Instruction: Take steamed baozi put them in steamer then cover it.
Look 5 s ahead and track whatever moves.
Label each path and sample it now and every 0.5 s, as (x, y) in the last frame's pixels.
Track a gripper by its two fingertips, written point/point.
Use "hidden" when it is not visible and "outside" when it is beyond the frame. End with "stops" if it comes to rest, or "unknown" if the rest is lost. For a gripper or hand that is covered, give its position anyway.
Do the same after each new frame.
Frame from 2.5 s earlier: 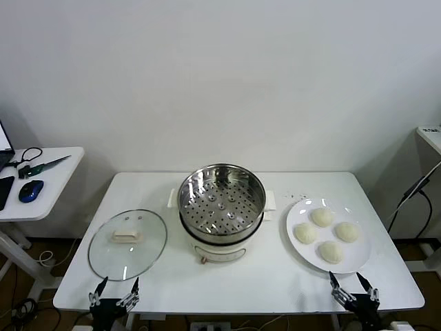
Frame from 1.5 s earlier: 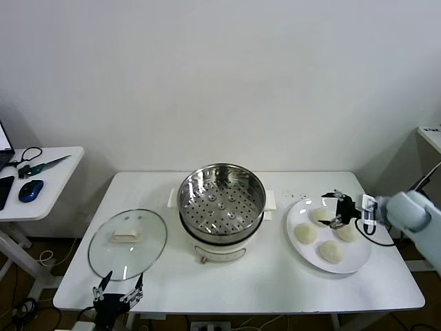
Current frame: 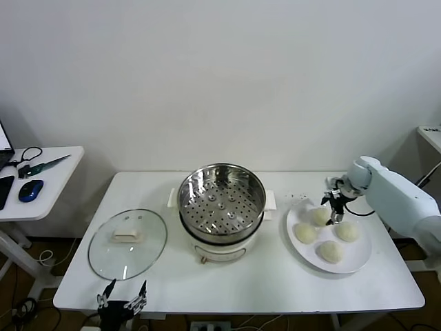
white baozi: (320, 217) (319, 214) (300, 168) (241, 170) (225, 178) (223, 181) (222, 185) stops
robot's left gripper: (115, 282)/(145, 283) (115, 282)/(145, 283) (117, 278)/(147, 280) (114, 270)/(144, 271) (111, 267)/(141, 269) (110, 266)/(141, 267) (112, 264)/(143, 265) stops
robot's right gripper: (320, 206)/(324, 226) (319, 205)/(323, 222) (281, 153)/(294, 169) (226, 171)/(247, 176) (213, 178)/(233, 181) (211, 186)/(230, 188) (214, 174)/(239, 177) (286, 171)/(307, 191) (310, 207)/(319, 232) (309, 218)/(314, 242) (303, 223)/(306, 245)

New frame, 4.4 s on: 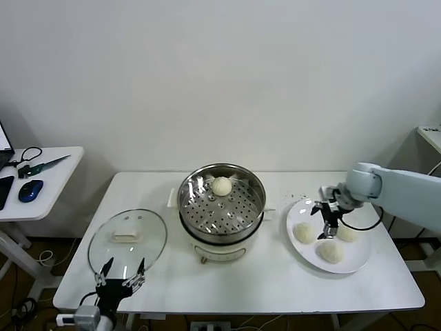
white baozi: (305, 233) (305, 233) (304, 231) (283, 178) (231, 175) (204, 193) (198, 204) stops
robot's right gripper: (310, 217)/(316, 241) (304, 222)/(307, 245) (302, 221)/(305, 239) (280, 166)/(283, 185) (220, 169)/(225, 189) (199, 190)/(203, 208) (196, 197)/(201, 215) (200, 189)/(206, 212) (276, 179)/(285, 203) (325, 213)/(333, 239) (329, 232)/(336, 257)

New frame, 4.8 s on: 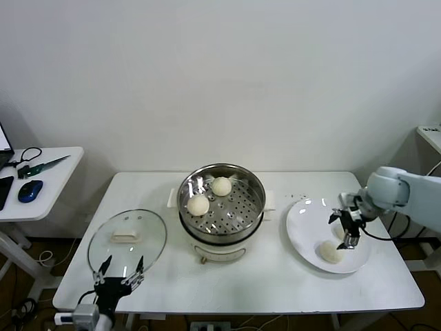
white baozi: (331, 252) (331, 252) (330, 250) (320, 213) (278, 186) (238, 203) (223, 220) (218, 224) stops
robot's right gripper: (328, 226)/(336, 252) (330, 237)/(336, 263) (325, 241)/(330, 262) (320, 215)/(327, 233) (261, 168)/(280, 182) (223, 206)/(245, 211) (210, 225)/(232, 227) (206, 225)/(233, 227) (252, 177)/(277, 191) (329, 192)/(343, 215) (346, 212)/(354, 236)

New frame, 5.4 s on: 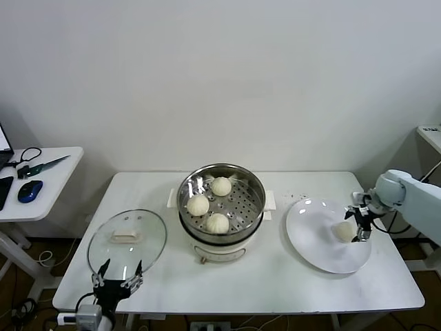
white baozi: (347, 232) (345, 231) (322, 189) (265, 181) (244, 191) (242, 200) stops
robot's left gripper: (109, 262)/(140, 263) (108, 262)/(139, 263) (109, 260)/(140, 261) (109, 258)/(140, 259) (107, 257)/(138, 258) (107, 257)/(138, 258) (107, 256)/(138, 258) (105, 245)/(137, 247) (102, 234)/(134, 237) (94, 225)/(127, 230) (85, 222)/(109, 233)
robot's right gripper: (344, 220)/(350, 243) (344, 224)/(348, 241) (318, 184)/(323, 201) (258, 170)/(263, 188) (242, 188)/(247, 206) (240, 195)/(245, 213) (235, 184)/(240, 208) (246, 124)/(236, 146) (308, 126)/(286, 141) (349, 191)/(323, 198) (361, 233)/(333, 234)

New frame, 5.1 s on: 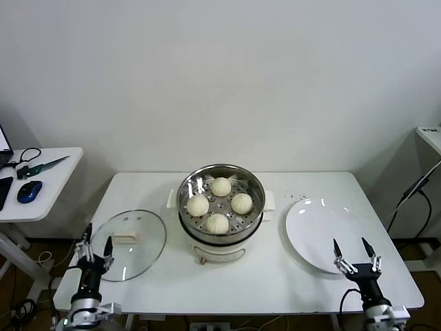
glass lid with white handle: (127, 245) (127, 245) (127, 245) (127, 245) (126, 244) (120, 237) (117, 214) (144, 193) (192, 191) (227, 194) (222, 198)
robot's left gripper: (89, 224)/(109, 237) (107, 233)/(117, 246) (115, 229)/(121, 242) (115, 222)/(119, 236) (119, 226)/(121, 232) (117, 228)/(117, 229) (97, 199)/(98, 200) (125, 172)/(126, 174) (179, 168)/(180, 170) (217, 172)/(217, 174) (216, 177)/(216, 179)
robot's right gripper: (363, 237)/(334, 238) (366, 250)/(336, 248) (370, 254)/(339, 251) (371, 256)/(340, 253) (367, 257)/(337, 255) (366, 256)/(336, 254) (367, 254)/(335, 252) (361, 249)/(330, 247) (352, 245)/(322, 244) stops

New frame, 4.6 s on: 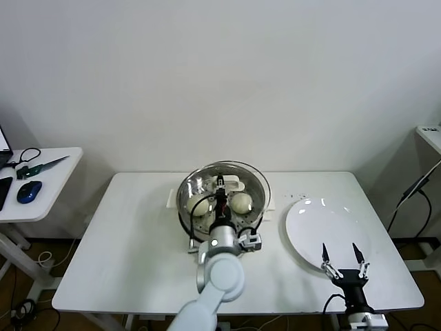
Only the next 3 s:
robot's left gripper: (218, 174)/(219, 176) (215, 178)/(215, 180) (214, 180)/(214, 182) (212, 179)/(213, 187) (192, 179)/(203, 199) (121, 185)/(149, 198) (105, 220)/(135, 224)
robot's right gripper: (353, 244)/(323, 244) (355, 246)/(325, 245) (354, 246)/(324, 245) (350, 245)/(321, 245) (345, 244)/(316, 244) (342, 245)/(313, 245) (340, 250)/(312, 250)

